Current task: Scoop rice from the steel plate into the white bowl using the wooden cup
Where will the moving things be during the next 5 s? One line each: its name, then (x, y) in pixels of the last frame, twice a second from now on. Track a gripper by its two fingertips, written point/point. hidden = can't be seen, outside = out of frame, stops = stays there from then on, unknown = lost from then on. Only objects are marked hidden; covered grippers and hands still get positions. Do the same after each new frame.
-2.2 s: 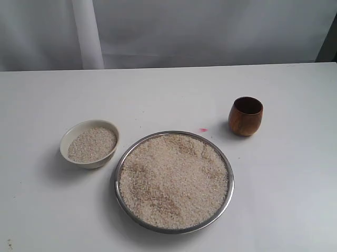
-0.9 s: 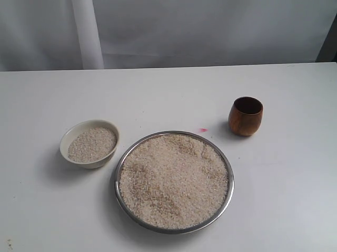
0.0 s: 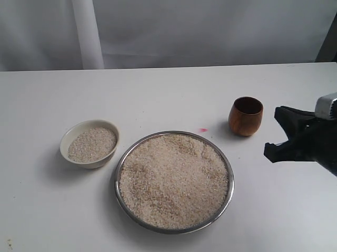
wooden cup: (245, 116) (245, 116) (245, 116) (245, 116) (245, 116) (245, 116) (245, 116) (245, 116) (246, 116) (246, 114) (243, 81)
robot's right gripper: (280, 113)/(280, 113) (255, 134)/(255, 134) (252, 139)/(261, 137) (238, 142)/(278, 134) (237, 141)/(278, 133) (227, 129)/(265, 121) (224, 124)/(260, 117) (223, 120)/(259, 115) (224, 116)/(257, 111) (225, 113)/(254, 108) (222, 103)/(250, 88)

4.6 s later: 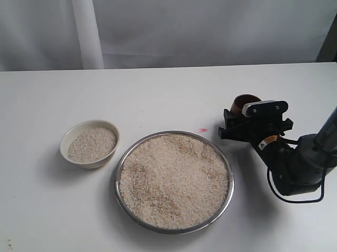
wooden cup: (245, 113) (242, 72) (228, 97) (215, 122) (210, 133) (202, 139) hidden hidden hidden hidden hidden
robot's right gripper: (225, 113)/(254, 108) (228, 89)/(254, 66) (229, 112)/(219, 72) (232, 139)/(207, 111) (231, 152)/(205, 126) (224, 156)/(198, 131) (208, 160)/(183, 135) (203, 169)/(178, 144) (198, 177)/(174, 150) (185, 188)/(168, 156) (180, 191)/(170, 156)

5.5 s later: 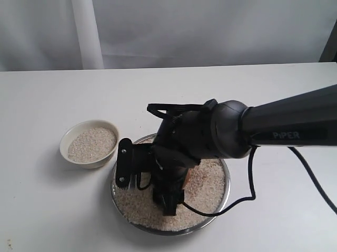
wooden cup: (173, 175) (164, 173) (155, 172) (154, 170) (151, 153) (141, 141) (111, 124) (88, 114) (92, 116) (93, 110) (99, 106)
steel plate of rice: (171, 183) (166, 183) (161, 184) stops
robot's right gripper: (165, 198)/(165, 161) (148, 195)/(157, 160) (142, 196)/(155, 161) (149, 188)/(166, 156) (138, 168)/(162, 141) (131, 158)/(154, 129) (93, 95)/(115, 63) (80, 124)/(86, 89) (94, 131)/(87, 97) (103, 126)/(88, 95) (113, 119)/(93, 91)

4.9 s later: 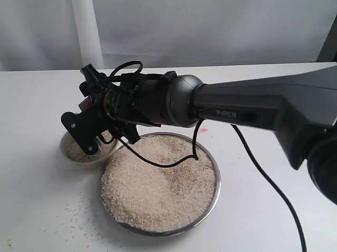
wooden cup: (98, 107) (102, 102) (101, 98) (96, 99) hidden hidden (189, 128) (181, 135) (168, 143) hidden hidden
robot's right gripper: (111, 120)/(92, 92) (119, 111)/(94, 88) (119, 108)/(91, 86) (114, 109)/(86, 86) (132, 85)/(124, 47) (194, 118)/(185, 81) (200, 145)/(185, 114) (194, 149)/(178, 120) (181, 158)/(165, 129) (172, 170)/(156, 140) (169, 177)/(153, 146)

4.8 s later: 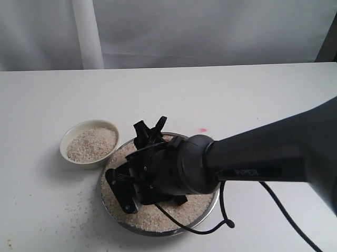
wooden cup: hidden hidden hidden hidden (150, 174) (146, 170) (143, 166) (139, 162) (130, 143) (121, 124) (107, 121)
robot's right gripper: (170, 175)/(153, 145) (161, 183)/(151, 149) (151, 191)/(149, 154) (145, 193)/(149, 156) (142, 194)/(150, 157) (133, 197)/(148, 163) (133, 195)/(150, 163) (127, 184)/(147, 153) (113, 172)/(135, 141) (114, 147)/(136, 117) (93, 117)/(107, 84)

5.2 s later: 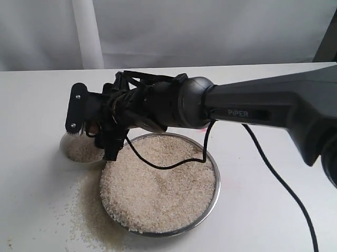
wooden cup: (101, 121) (102, 116) (102, 111) (100, 108) (97, 105) (95, 102) (91, 100) (91, 99) (115, 97) (143, 92) (168, 105)
robot's right gripper: (101, 134)/(108, 100) (107, 136)/(102, 103) (109, 124)/(100, 91) (114, 120)/(98, 89) (111, 119)/(92, 90) (112, 113)/(87, 87) (113, 106)/(85, 84) (112, 104)/(83, 83) (97, 93)/(100, 54) (145, 109)/(154, 67) (186, 131)/(175, 94)

